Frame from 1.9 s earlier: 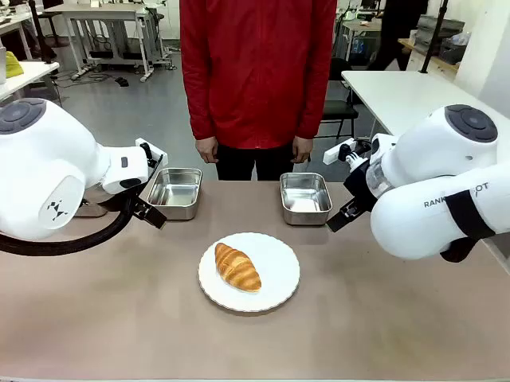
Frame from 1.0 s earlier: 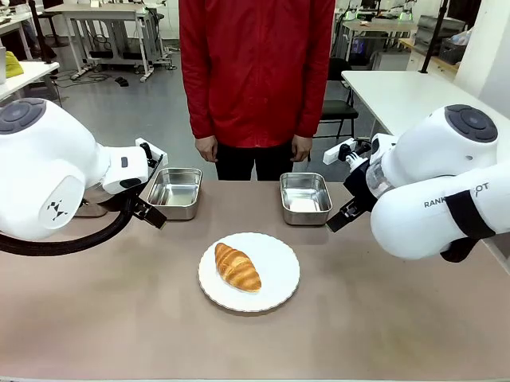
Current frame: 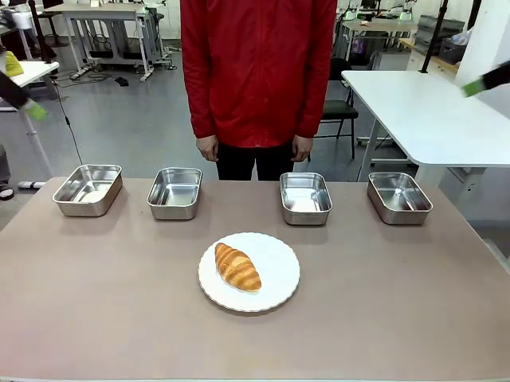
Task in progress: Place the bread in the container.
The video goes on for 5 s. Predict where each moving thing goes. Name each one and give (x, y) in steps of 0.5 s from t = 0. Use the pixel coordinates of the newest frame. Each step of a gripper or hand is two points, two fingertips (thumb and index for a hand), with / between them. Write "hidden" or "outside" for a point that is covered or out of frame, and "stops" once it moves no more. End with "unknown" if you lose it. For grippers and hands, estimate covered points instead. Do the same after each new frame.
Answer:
robot's left gripper: (40, 118)/(22, 107) outside outside outside outside outside outside stops
robot's right gripper: (491, 83)/(465, 92) outside outside outside outside stops

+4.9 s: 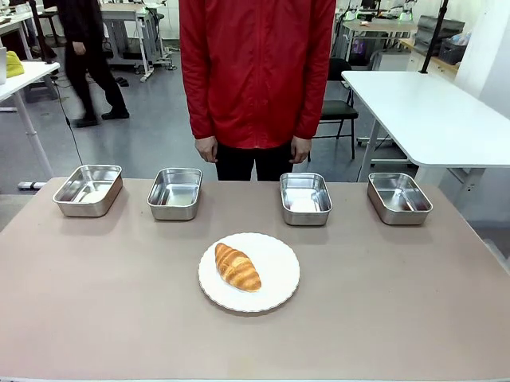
hand on the left: (215, 157)/(217, 162) (215, 157)/(217, 162) (215, 155)/(217, 160) (215, 155)/(217, 160) (179, 151)/(172, 157) (142, 147)/(128, 155) (127, 145)/(109, 155) (127, 144)/(107, 152) (128, 143)/(109, 151) (125, 145)/(106, 153) (122, 147)/(103, 156)
hand on the right: (292, 156)/(290, 162) (292, 156)/(290, 162) (292, 155)/(290, 161) (292, 154)/(290, 160) (294, 155)/(291, 160) (295, 155)/(293, 161) (302, 155)/(299, 160) (318, 158)/(315, 164) (319, 161)/(316, 167) (308, 161)/(305, 166) (299, 159)/(296, 165)
robot's left gripper: outside outside outside outside outside outside outside outside outside (28, 92)/(9, 88) (123, 150)/(92, 147)

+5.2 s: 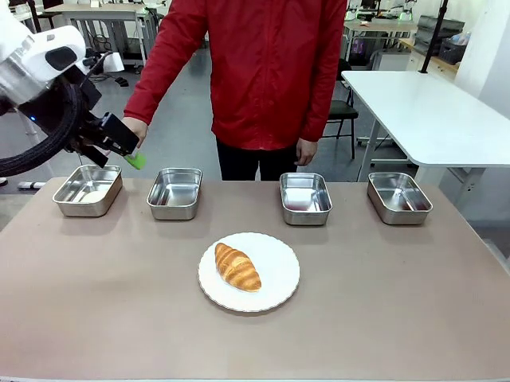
croissant: (237, 267) (237, 267) (237, 267) (237, 267) (237, 267) (237, 267) (237, 267) (237, 267) (238, 267) (236, 257) (199, 231)
robot's left gripper: (139, 165)/(105, 163) (145, 172)/(111, 169) (218, 222)/(179, 224) (230, 238)/(191, 242) (223, 239)/(181, 249) (243, 245)/(205, 260) (251, 257)/(214, 270) (251, 267)/(218, 277) (246, 268)/(223, 276) (245, 268)/(225, 274) (222, 229)/(200, 234)

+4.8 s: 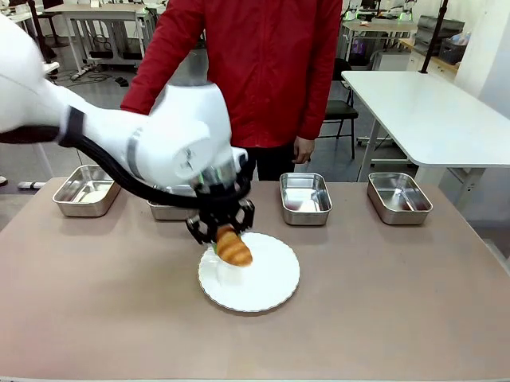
croissant: (231, 244) (150, 213) (129, 212) (100, 205) (56, 183) (67, 180) (78, 177) (81, 183) (83, 188) (86, 191) (88, 192)
hand on the left: (118, 144)/(100, 154) (118, 143)/(101, 154) (118, 143)/(102, 153) (119, 142)/(102, 153) (118, 143)/(103, 153) (118, 143)/(103, 155) (119, 144)/(104, 155) (119, 144)/(104, 155) (119, 145)/(104, 154) (147, 148)/(137, 156) (183, 151)/(178, 157)
robot's left gripper: (239, 248)/(219, 255) (168, 217)/(145, 221) (130, 216)/(109, 219) (116, 207)/(94, 209) (68, 186)/(48, 186) (79, 183)/(64, 181) (91, 178)/(77, 176) (98, 177)/(81, 175) (99, 174)/(73, 171) stops

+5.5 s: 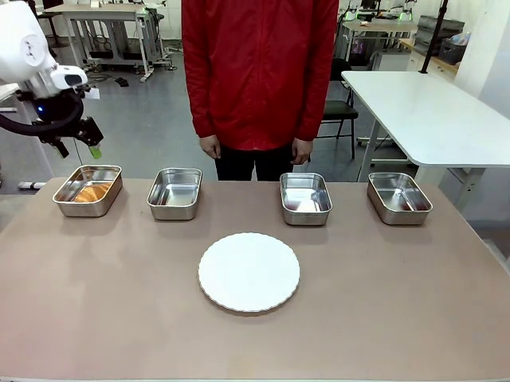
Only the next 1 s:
robot's left gripper: (97, 159)/(68, 158) (93, 149)/(58, 144) (77, 173)/(35, 164)

